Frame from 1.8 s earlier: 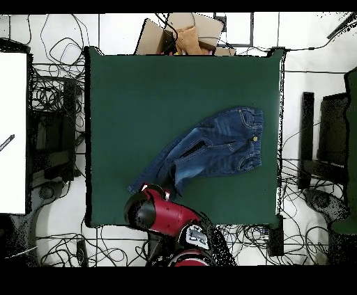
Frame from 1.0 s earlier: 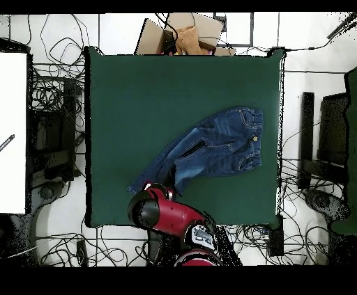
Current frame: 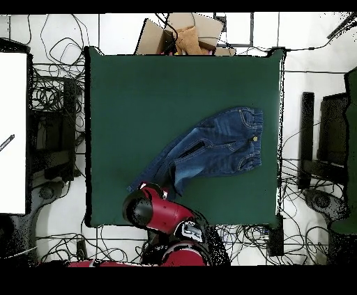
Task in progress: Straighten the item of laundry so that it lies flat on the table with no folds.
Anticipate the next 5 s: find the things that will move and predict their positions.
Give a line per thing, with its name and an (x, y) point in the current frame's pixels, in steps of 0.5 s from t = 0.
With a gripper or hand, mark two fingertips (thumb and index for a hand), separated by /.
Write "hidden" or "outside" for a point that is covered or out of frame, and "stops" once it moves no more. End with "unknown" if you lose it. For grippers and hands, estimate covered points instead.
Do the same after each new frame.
gripper: (153, 184)/(163, 187) (153, 183)/(163, 187) (156, 183)/(165, 187) (157, 182)/(167, 186) (160, 182)/(160, 182) (161, 182)/(161, 182) (162, 182)/(162, 182) (162, 180)/(162, 180) stops

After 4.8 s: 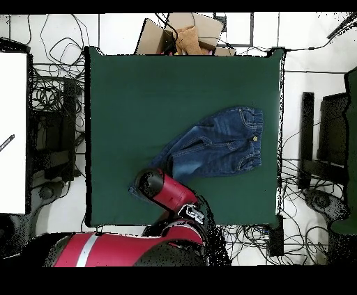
blue denim jeans: (204, 150) (204, 149) (204, 148) (205, 147) (205, 146) (205, 145) (205, 143) stops
gripper: (162, 178)/(162, 178) (161, 174)/(161, 174) (162, 169)/(162, 169) (162, 168)/(162, 168) (164, 166)/(164, 166) (165, 157)/(165, 157) (166, 153)/(166, 153) (165, 149)/(166, 150) (162, 145)/(169, 152) (159, 144)/(166, 151) (155, 139)/(162, 147)

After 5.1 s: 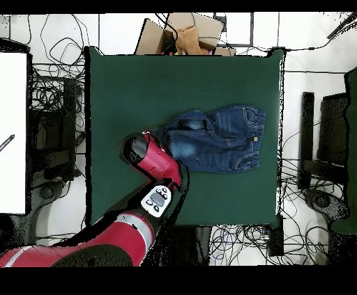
gripper: (155, 139)/(162, 146) (165, 131)/(171, 139) (171, 134)/(172, 137) (170, 135)/(170, 135) (163, 136)/(163, 136) (157, 133)/(157, 133) (160, 133)/(160, 133) (161, 132)/(161, 132) (155, 136)/(155, 136) (151, 138)/(151, 138) (149, 137)/(149, 137)

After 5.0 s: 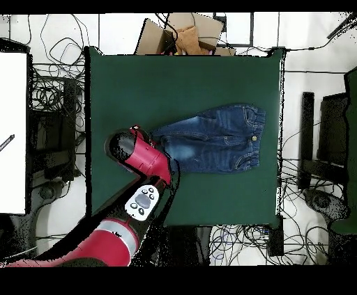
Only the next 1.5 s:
human hand: outside outside (314, 34)/(313, 41) (299, 33)/(296, 43)
gripper: (149, 137)/(149, 137) (144, 134)/(144, 134) (143, 131)/(143, 131) (143, 131)/(143, 131)

